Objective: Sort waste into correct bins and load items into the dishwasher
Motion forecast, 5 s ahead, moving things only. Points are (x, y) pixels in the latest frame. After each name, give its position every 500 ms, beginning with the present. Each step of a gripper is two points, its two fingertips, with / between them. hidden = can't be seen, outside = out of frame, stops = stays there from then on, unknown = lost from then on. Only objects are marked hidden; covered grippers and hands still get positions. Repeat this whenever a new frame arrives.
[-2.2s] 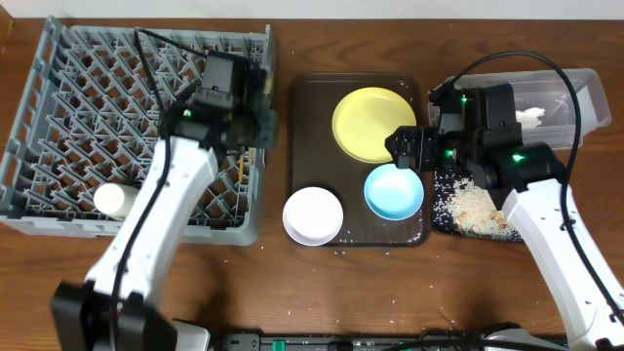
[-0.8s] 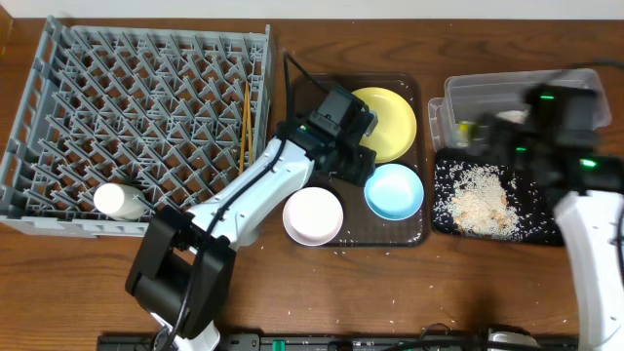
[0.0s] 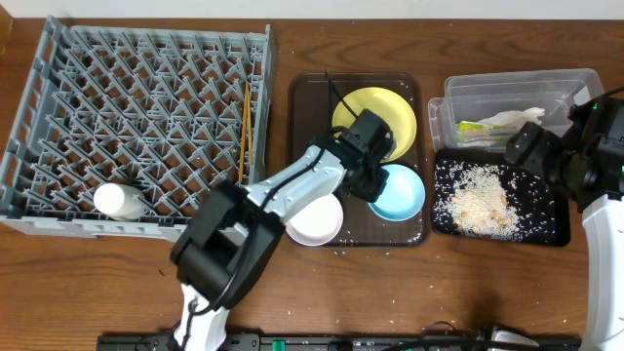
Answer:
light blue bowl: (396, 192) (386, 198) (261, 152) (176, 120) (168, 119) (180, 124) (198, 135) (210, 143) hidden (215, 143) (217, 143)
robot's left gripper: (371, 185)/(380, 190) (367, 188)/(368, 189) (229, 109)/(231, 110) (146, 106)/(147, 107) (148, 110)/(150, 111) (164, 117)/(165, 118) (195, 128)/(206, 134) (235, 123)/(248, 127) (187, 124)/(189, 124) (219, 136)/(221, 136) (249, 146)/(251, 146)

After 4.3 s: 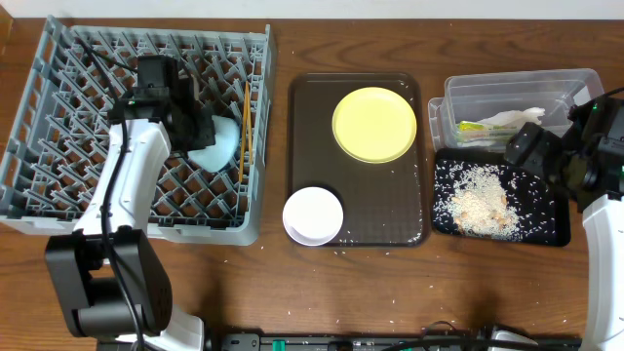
pale pink bowl: (313, 215) (313, 215) (313, 215) (338, 203) (353, 204) (366, 206) (333, 180) (294, 149) hidden (112, 127) (106, 130)
robot's left gripper: (200, 134)/(201, 133) (231, 142)/(232, 142) (302, 173)/(304, 174) (354, 207)/(356, 207) (356, 202)/(369, 206) (328, 197)/(347, 203) (341, 205)/(343, 206) (281, 154)/(283, 154) (135, 102)/(137, 103) (87, 115)/(89, 116) (84, 126)/(86, 127)

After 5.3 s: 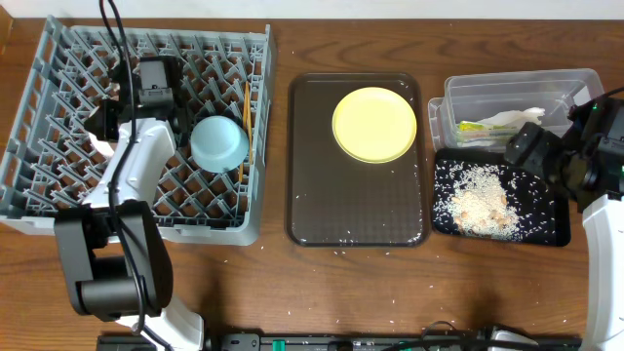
pale pink bowl: (111, 130) (104, 128) (121, 129) (125, 128) (118, 126) (111, 125) (121, 120) (134, 122) (150, 130) (158, 133) (159, 133)
robot's left gripper: (90, 126)/(92, 126) (83, 123)/(84, 123) (105, 120)/(110, 122) (115, 118)/(117, 118) (106, 119)/(108, 120) (92, 121)/(93, 122) (108, 116)/(109, 116) (118, 118)/(124, 119) (163, 106)/(180, 111) (133, 107)/(136, 107) (145, 117)/(147, 117)

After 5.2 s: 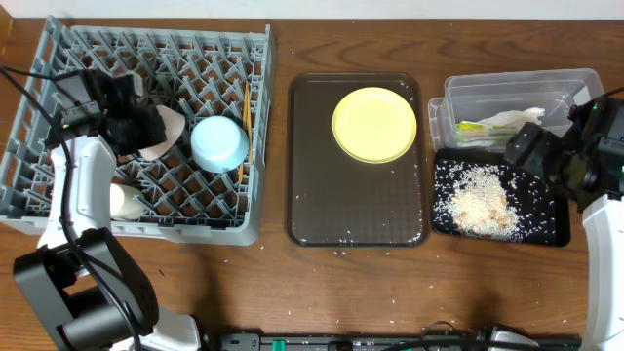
light blue bowl: (218, 143) (218, 143) (225, 144) (232, 144) (235, 144) stops
pale pink bowl: (159, 133) (159, 133) (165, 134) (172, 135) (175, 136) (175, 137) (178, 141) (182, 146) stops
robot's left gripper: (162, 123)/(163, 123) (158, 116)/(160, 116) (145, 126)/(147, 126) (158, 133)/(160, 133) (169, 131)/(182, 129) (171, 95)/(173, 95) (183, 104)/(186, 104) (175, 108)/(184, 108) (185, 142)/(187, 142) (189, 139)/(191, 138) (164, 151)/(201, 148)

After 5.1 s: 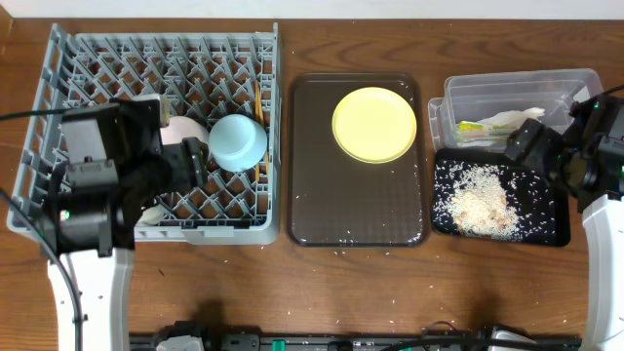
yellow plate: (374, 125) (374, 125) (370, 130) (353, 147) (353, 139) (331, 153) (218, 104) hidden hidden hidden hidden
robot's left gripper: (165, 151)/(206, 149) (170, 159)/(216, 158) (180, 157)/(230, 158) (202, 134)/(248, 140) (272, 129)/(306, 137) (300, 136)/(302, 136) (192, 109)/(197, 110) (118, 91)/(123, 92) (108, 91)/(113, 93) (113, 102)/(118, 104) (115, 108)/(120, 110)
robot's right gripper: (511, 137)/(555, 164) (409, 149)/(431, 160) (379, 159)/(394, 168) (394, 165)/(394, 165) (395, 134)/(395, 134) (372, 135)/(377, 133) (374, 140)/(412, 131) (383, 142)/(425, 137) (385, 145)/(428, 140) stops

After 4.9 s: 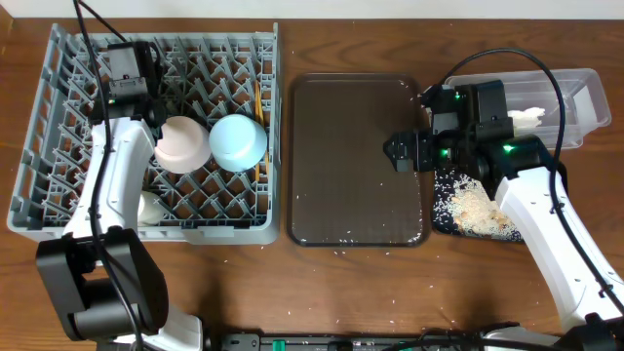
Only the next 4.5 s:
robot's left gripper: (117, 108)/(122, 110) (104, 95)/(147, 108) (126, 87)/(179, 88) (152, 153)/(207, 159) (152, 161)/(207, 167) (144, 158)/(198, 158) (160, 189)/(208, 187) (169, 195)/(214, 192) (172, 201)/(216, 197) (172, 201)/(216, 197)
robot's right gripper: (385, 147)/(428, 142) (386, 147)/(428, 143) (385, 141)/(428, 135) (395, 128)/(441, 118) (395, 133)/(441, 124) (395, 133)/(441, 125) (395, 133)/(441, 125) (395, 133)/(441, 125) (395, 133)/(441, 125) (398, 136)/(445, 127)

